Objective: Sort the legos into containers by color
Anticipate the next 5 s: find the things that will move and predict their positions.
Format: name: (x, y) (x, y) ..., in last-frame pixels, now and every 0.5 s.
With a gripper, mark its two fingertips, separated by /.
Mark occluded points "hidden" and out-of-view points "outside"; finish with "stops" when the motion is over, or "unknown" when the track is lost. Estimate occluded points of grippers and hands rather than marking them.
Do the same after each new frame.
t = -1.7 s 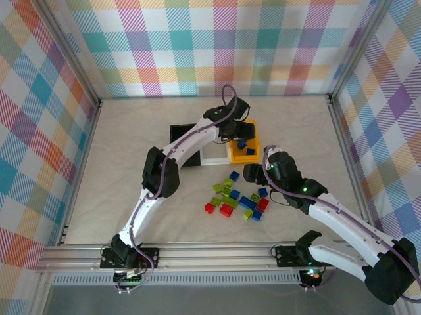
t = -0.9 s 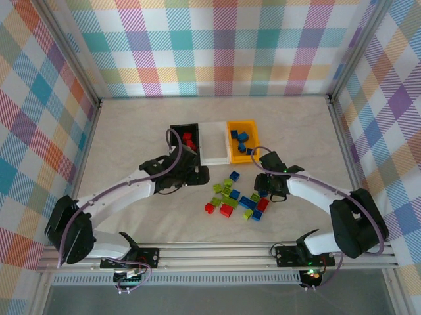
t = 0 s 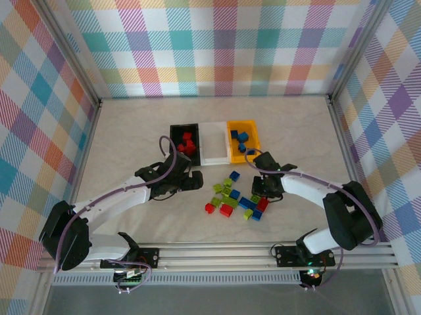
small red brick: (210, 208) (210, 208) (210, 208) (210, 208) hidden hidden hidden hidden hidden (184, 144) (184, 144)
robot's left gripper: (174, 182)/(197, 179) (175, 184)/(198, 181) (180, 185)/(202, 184) (201, 196)/(216, 200) (203, 208)/(213, 213) (200, 198)/(207, 201) (180, 145)/(188, 144) (175, 133)/(191, 131) (179, 135)/(202, 130) (153, 183)/(177, 176) (148, 184)/(172, 177)
robot's right gripper: (256, 191)/(263, 192) (241, 144)/(248, 144) (237, 135)/(250, 136) (243, 153)/(257, 154) (245, 157)/(260, 158) (245, 157)/(259, 158) (245, 161)/(259, 163) (245, 170)/(260, 171) (227, 198)/(240, 194) (219, 209)/(230, 201) (222, 213)/(230, 205)

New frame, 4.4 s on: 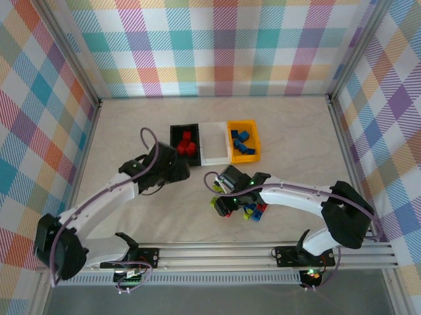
red brick: (226, 210) hidden hidden hidden (178, 154) (179, 156) (179, 156) (179, 156) (179, 156) hidden hidden
robot's left gripper: (160, 176)/(183, 170) (148, 184)/(172, 177) (148, 185)/(172, 178) (146, 185)/(169, 178) (149, 187)/(172, 180) (158, 187)/(180, 181) (200, 196)/(216, 200) (208, 198)/(218, 202) (208, 195)/(213, 197) (211, 148)/(216, 148) (208, 145)/(222, 147)
robot's right gripper: (220, 209)/(232, 201) (222, 212)/(231, 204) (224, 213)/(229, 207) (202, 176)/(208, 172) (179, 137)/(187, 134) (187, 138)/(201, 134) (223, 164)/(238, 161) (234, 161)/(250, 159) (235, 161)/(251, 159) (238, 162)/(255, 161) (241, 163)/(258, 163)

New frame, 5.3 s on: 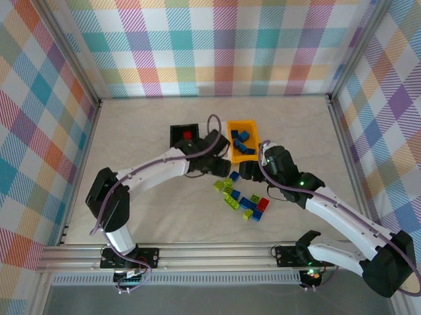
small green brick: (218, 186) hidden hidden hidden hidden (220, 148) stops
small green brick: (228, 190) (229, 190) (230, 189) (231, 188) (231, 188) (231, 188) (231, 188) hidden hidden (214, 152) hidden
robot's left gripper: (209, 165)/(224, 169) (209, 188)/(222, 192) (211, 185)/(220, 188) (215, 173)/(221, 174) (216, 139)/(223, 139) (213, 140)/(227, 140) (187, 145)/(211, 143) (167, 170)/(191, 167) (165, 170)/(189, 166) (168, 179)/(191, 175) (186, 178)/(205, 177)
robot's right gripper: (242, 165)/(259, 164) (247, 163)/(263, 163) (248, 162)/(264, 163) (248, 163)/(265, 163) (246, 166)/(263, 166) (240, 176)/(256, 176) (224, 182)/(237, 179) (226, 186)/(234, 184) (225, 173)/(229, 171) (212, 142)/(216, 141) (215, 138)/(229, 137)

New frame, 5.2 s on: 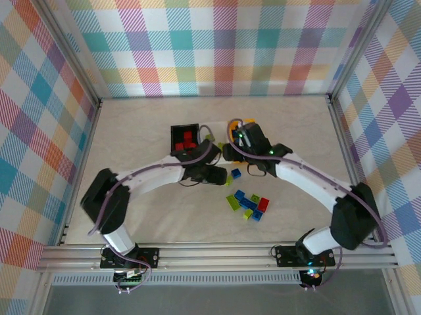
small green brick: (228, 180) hidden hidden hidden (216, 150) hidden (216, 155) stops
small blue brick: (236, 173) (236, 173) (236, 173) (236, 173) (236, 173) hidden hidden hidden (247, 142) stops
robot's left gripper: (205, 177)/(222, 179) (219, 177)/(230, 180) (220, 179)/(225, 180) (212, 134)/(217, 134) (210, 137)/(228, 138) (186, 168)/(209, 168) (167, 179)/(191, 175) (167, 179)/(191, 176) (177, 181)/(200, 179) (229, 196)/(244, 206) (244, 211)/(252, 219)
robot's right gripper: (227, 150)/(242, 149) (244, 158)/(260, 158) (247, 158)/(262, 158) (247, 162)/(263, 163) (243, 172)/(259, 172) (232, 176)/(247, 175) (230, 174)/(239, 173) (233, 156)/(240, 155) (235, 134)/(248, 135) (245, 139)/(260, 141) (253, 142)/(268, 145)

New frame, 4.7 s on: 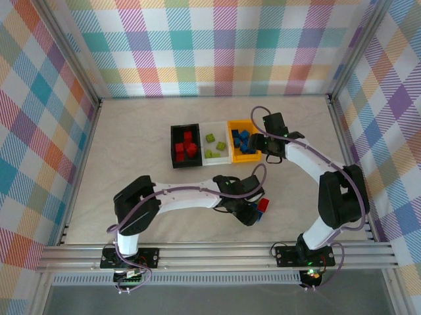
small blue brick: (257, 215) (257, 215) (257, 215) (257, 215) (257, 215) (257, 215) (257, 215) hidden hidden (245, 140) hidden
long blue brick: hidden hidden (248, 203) (248, 203) (248, 203) (248, 203) (248, 203) (245, 201) (241, 198) stops
robot's left gripper: (240, 208)/(251, 218) (244, 212)/(250, 218) (240, 204)/(244, 207) (213, 140)/(217, 140) (210, 134)/(226, 135) (202, 155)/(226, 157) (190, 169)/(214, 170) (188, 169)/(212, 169) (184, 169)/(208, 169) (180, 172)/(204, 172) (177, 172)/(202, 173)
robot's right gripper: (252, 144)/(267, 147) (253, 141)/(268, 145) (254, 143)/(269, 146) (254, 150)/(268, 154) (247, 169)/(262, 171) (250, 193)/(265, 195) (248, 217)/(264, 218) (253, 217)/(262, 218) (242, 199)/(249, 199) (239, 137)/(246, 139) (234, 147)/(248, 147)

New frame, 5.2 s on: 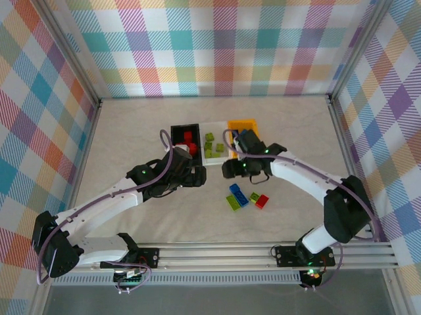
small blue brick: (234, 189) hidden hidden hidden (241, 139) (240, 138) (240, 138) (240, 138) (240, 138) hidden hidden
long blue brick: (241, 198) (241, 198) (241, 198) (241, 198) (241, 198) hidden hidden hidden hidden hidden (242, 146)
robot's left gripper: (176, 172)/(200, 173) (174, 173)/(199, 173) (173, 173)/(198, 173) (173, 174)/(197, 174) (180, 178)/(203, 179) (224, 188)/(242, 202) (231, 191)/(245, 207) (235, 193)/(243, 204) (232, 172)/(243, 182) (235, 139)/(247, 145) (236, 130)/(257, 138)
robot's right gripper: (227, 172)/(242, 170) (226, 192)/(240, 187) (229, 188)/(235, 185) (240, 143)/(246, 143) (233, 131)/(248, 132) (247, 148)/(264, 151) (254, 147)/(270, 151) (257, 146)/(273, 151) (259, 147)/(276, 153) (260, 151)/(276, 157) (259, 154)/(275, 159)

